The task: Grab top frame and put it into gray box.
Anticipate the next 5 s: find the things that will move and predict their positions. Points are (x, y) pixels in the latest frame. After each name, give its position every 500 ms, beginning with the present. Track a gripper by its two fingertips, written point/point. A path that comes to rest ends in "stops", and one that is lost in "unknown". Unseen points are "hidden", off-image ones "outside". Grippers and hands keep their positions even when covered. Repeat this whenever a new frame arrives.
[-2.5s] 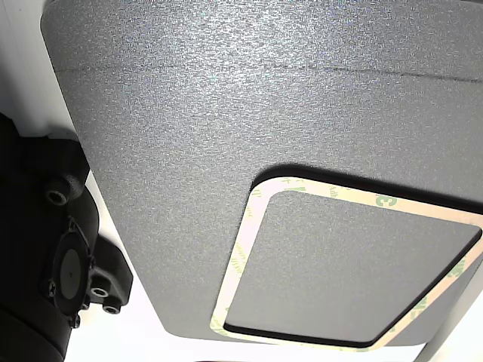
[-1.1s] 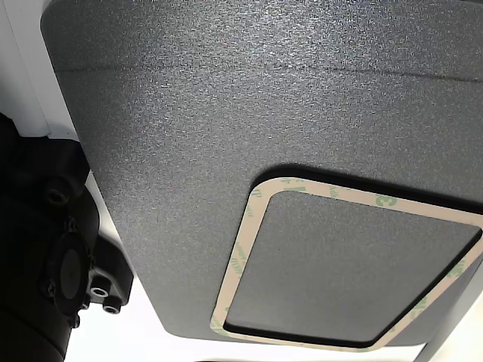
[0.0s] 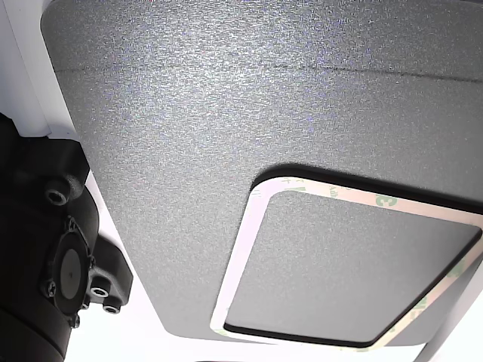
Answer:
black robot gripper: outside (424, 328)/(463, 339) (433, 314)/(469, 324) (442, 300)/(476, 309) (451, 286)/(481, 295) (443, 275)/(479, 283) (441, 261)/(474, 270) outside outside outside outside

